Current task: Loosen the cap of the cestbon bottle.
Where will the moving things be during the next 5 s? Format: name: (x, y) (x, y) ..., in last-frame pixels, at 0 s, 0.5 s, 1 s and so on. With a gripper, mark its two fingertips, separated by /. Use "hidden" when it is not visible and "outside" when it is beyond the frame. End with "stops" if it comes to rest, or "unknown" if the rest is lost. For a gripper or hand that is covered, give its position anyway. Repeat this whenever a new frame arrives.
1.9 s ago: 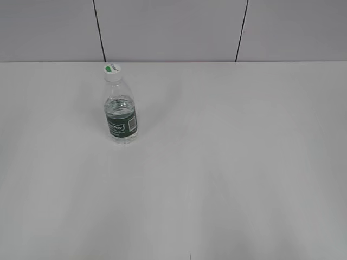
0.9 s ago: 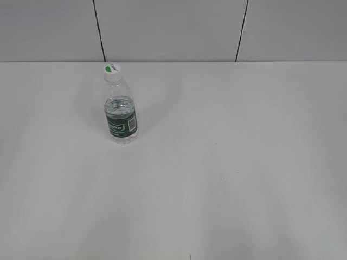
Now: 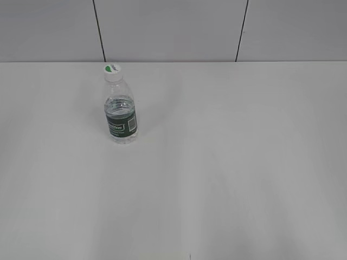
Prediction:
robot's left gripper: outside outside outside outside outside/(43, 1) (28, 35)/(49, 41) (58, 89)/(75, 99) (79, 107)/(92, 122) (82, 112)/(95, 126) (91, 124)/(106, 138) (106, 120)/(121, 133)

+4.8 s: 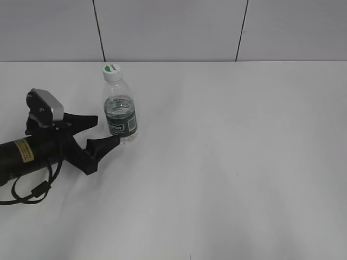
clear water bottle with green label and white cap: (119, 107) (119, 106) (119, 106) (120, 104) (120, 103) (119, 101) (118, 100) (128, 110) (143, 126) (163, 137) (170, 139)
robot's left gripper: (102, 123)/(117, 137) (114, 118)/(129, 131) (119, 113)/(134, 124) (124, 108)/(138, 119) (126, 102)/(140, 112) (127, 102)/(139, 111) (128, 102)/(138, 110) (130, 105)/(141, 114) (148, 125)/(153, 140) (183, 140)/(187, 158) (182, 143)/(187, 159)

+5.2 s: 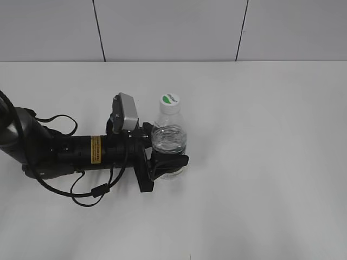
robot's right gripper: outside outside outside outside (282, 38)/(312, 30) (221, 48)/(255, 44) (196, 50)/(233, 54) (172, 68)/(208, 72) (139, 81)/(176, 83) (146, 79)/(182, 78) (150, 90)/(183, 86)

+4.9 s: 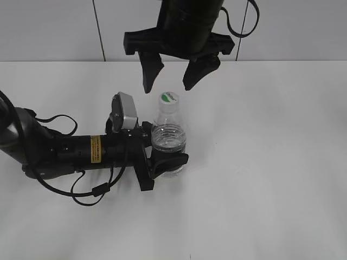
robot's right gripper: (148, 89)/(182, 86) (153, 100)/(186, 95) (154, 100)/(187, 94) (152, 108)/(184, 102) (149, 102)/(181, 97) (151, 102)/(179, 97) (154, 106)/(180, 101) (157, 104)/(180, 100) (160, 104)/(176, 100) stops

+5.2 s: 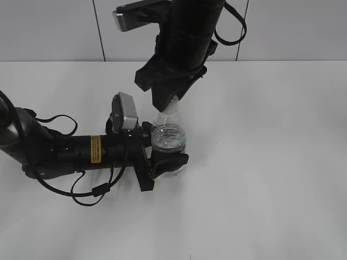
robot's right gripper: (161, 107)/(173, 99) (163, 108)/(169, 97) (167, 109)/(165, 95) (170, 108)/(165, 94) (171, 108)/(160, 96) (173, 107)/(160, 96) (174, 111)/(161, 90) (157, 82)/(170, 61) (144, 74)/(173, 67) (156, 98)/(184, 90) (156, 107)/(184, 99)

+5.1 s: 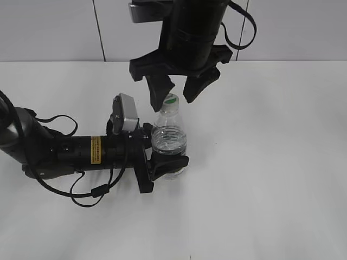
robot's right gripper: (157, 107)/(184, 99) (162, 106)/(177, 101) (163, 107)/(176, 99) (167, 110)/(171, 98) (169, 111)/(168, 97) (172, 110)/(165, 97) (175, 109)/(163, 97) (175, 108)/(164, 96) (178, 111)/(165, 91) (175, 100)/(174, 77) (151, 92)/(175, 81)

